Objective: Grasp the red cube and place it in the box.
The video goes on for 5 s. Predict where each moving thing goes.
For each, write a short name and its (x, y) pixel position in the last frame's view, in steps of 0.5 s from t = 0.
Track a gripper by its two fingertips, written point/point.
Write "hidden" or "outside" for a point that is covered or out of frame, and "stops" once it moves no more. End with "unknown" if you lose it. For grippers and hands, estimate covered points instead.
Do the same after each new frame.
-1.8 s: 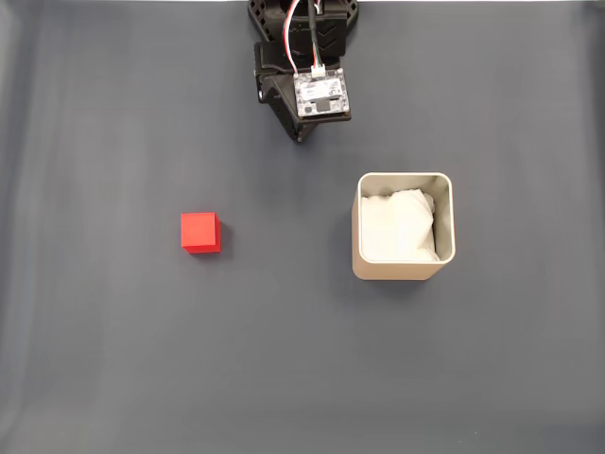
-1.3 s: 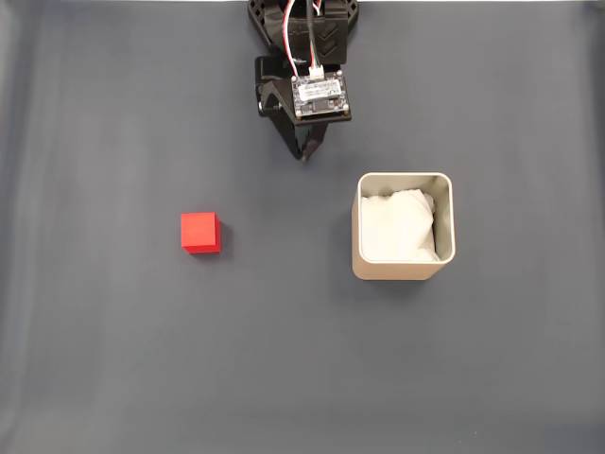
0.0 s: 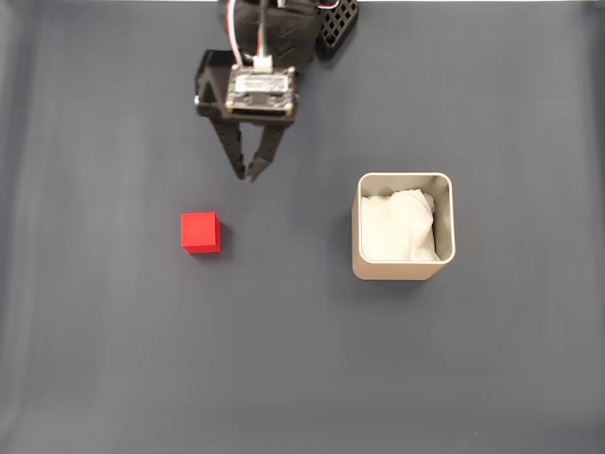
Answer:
black robot gripper: (241, 179)/(251, 182) (205, 162)/(233, 170) (184, 153)/(234, 162) (170, 166)/(232, 173) (162, 195)/(220, 202) (166, 210)/(237, 214) (174, 226)/(253, 227) (175, 234)/(255, 236) (179, 237)/(259, 239) (180, 238)/(248, 242) (182, 238)/(224, 238)

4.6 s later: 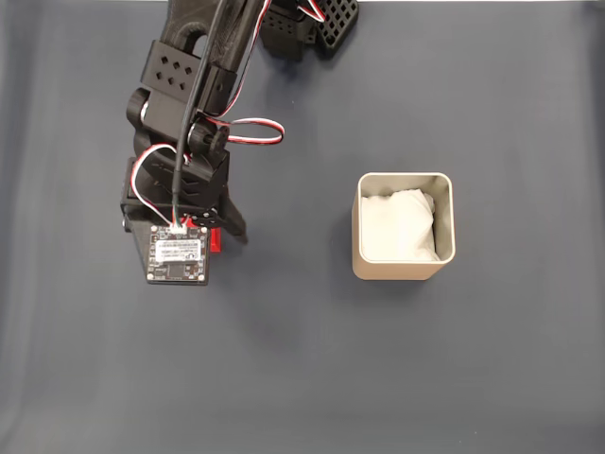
red cube: (200, 233) (199, 233) (211, 203) hidden hidden (383, 194) (390, 204) (395, 213) (403, 215) (399, 221) (386, 232)
black robot gripper: (181, 238)/(245, 242) (182, 238)/(219, 237) (193, 211)/(231, 206) (236, 182)/(275, 169) (291, 194)/(328, 176) (345, 206)/(381, 183) (375, 220)/(409, 195) (381, 229)/(414, 204) (389, 231)/(421, 206) (394, 236)/(434, 205) (394, 244)/(447, 205)

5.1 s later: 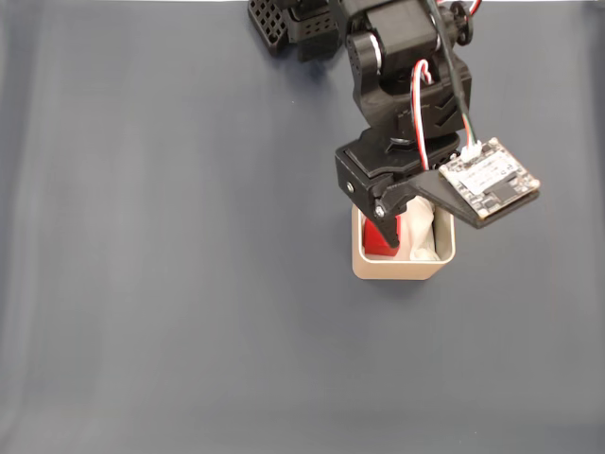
black robot gripper: (394, 246)/(450, 205) (364, 243)/(403, 217) (334, 240)/(357, 228) (305, 232)/(315, 232) (282, 204)/(291, 205) (277, 184)/(286, 185) (285, 169)/(292, 170) (290, 157)/(297, 159) (299, 142)/(305, 142) stops

